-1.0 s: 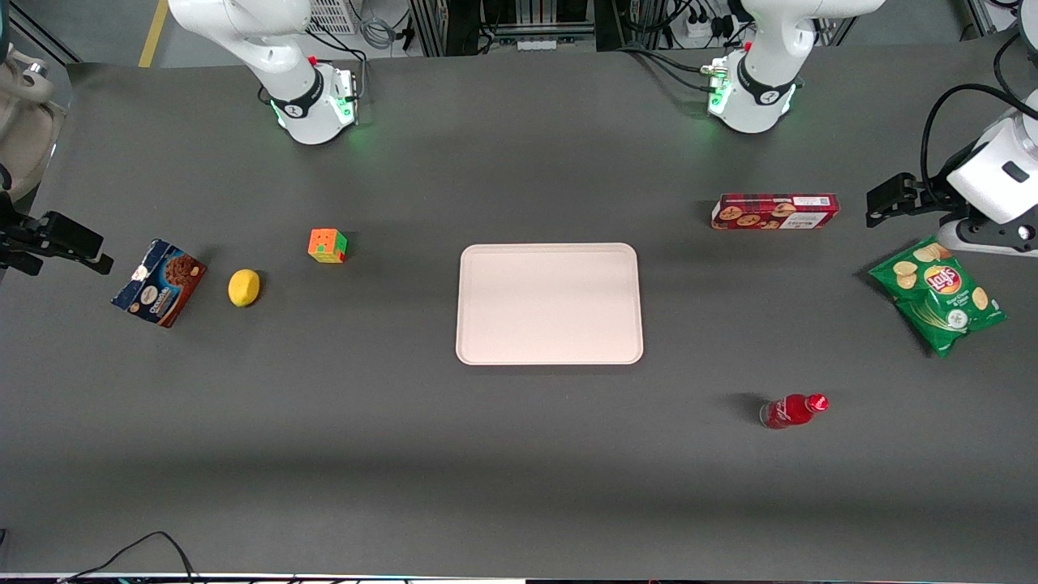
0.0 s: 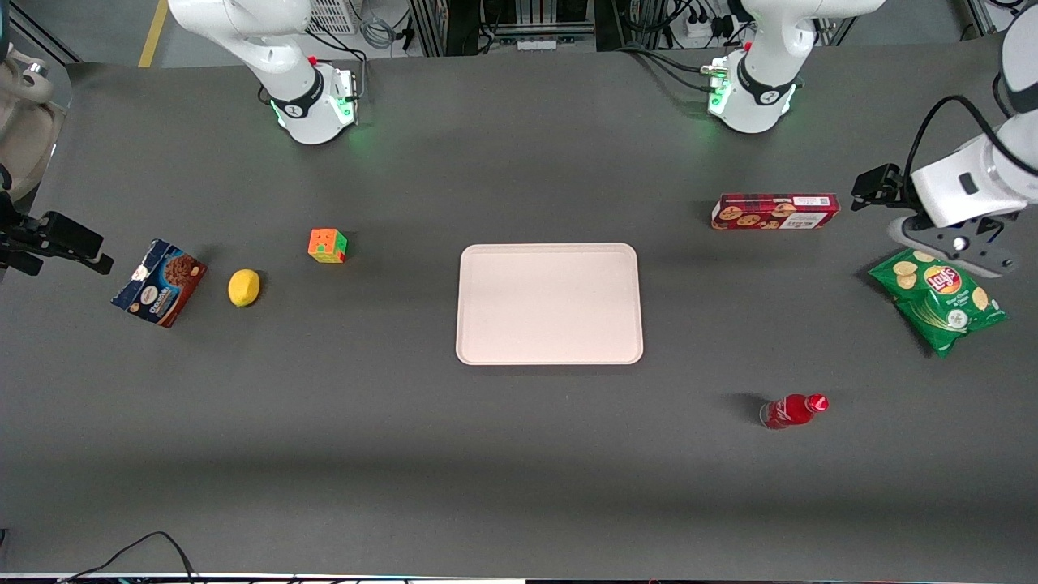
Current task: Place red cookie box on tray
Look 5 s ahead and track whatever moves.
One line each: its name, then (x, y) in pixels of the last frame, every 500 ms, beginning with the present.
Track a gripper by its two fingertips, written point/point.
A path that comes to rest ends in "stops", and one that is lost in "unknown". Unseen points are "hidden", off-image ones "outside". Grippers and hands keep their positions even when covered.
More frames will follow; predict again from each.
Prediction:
red cookie box: (775, 211) (775, 211) (775, 211) (775, 211) (775, 211) (775, 212) (775, 214) (775, 215) (777, 218) (769, 221) (724, 229)
gripper: (856, 205)/(916, 228) (835, 220)/(874, 261) (813, 217)/(832, 261) (806, 200)/(817, 242) (791, 187)/(802, 227) (785, 191)/(797, 229) (780, 194)/(791, 231) (776, 204)/(784, 229) (776, 210)/(780, 225) (777, 214)/(782, 229) (739, 224)/(747, 240)

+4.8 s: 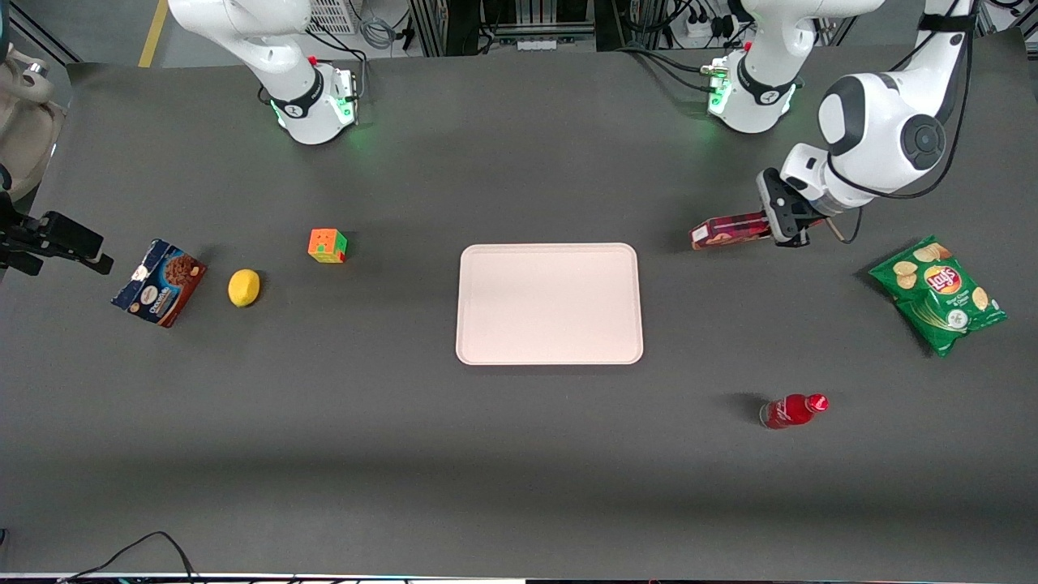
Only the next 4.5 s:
red cookie box: (756, 225) (678, 234) (615, 248) (604, 277) (611, 293) stops
gripper: (756, 219)/(762, 235) (685, 225)/(698, 240) (609, 227)/(627, 233) (589, 270)/(606, 271) (602, 285)/(619, 285) (608, 292)/(625, 292) (604, 294)/(621, 294) (593, 294)/(635, 293) (602, 297)/(646, 295) (697, 299)/(749, 303)

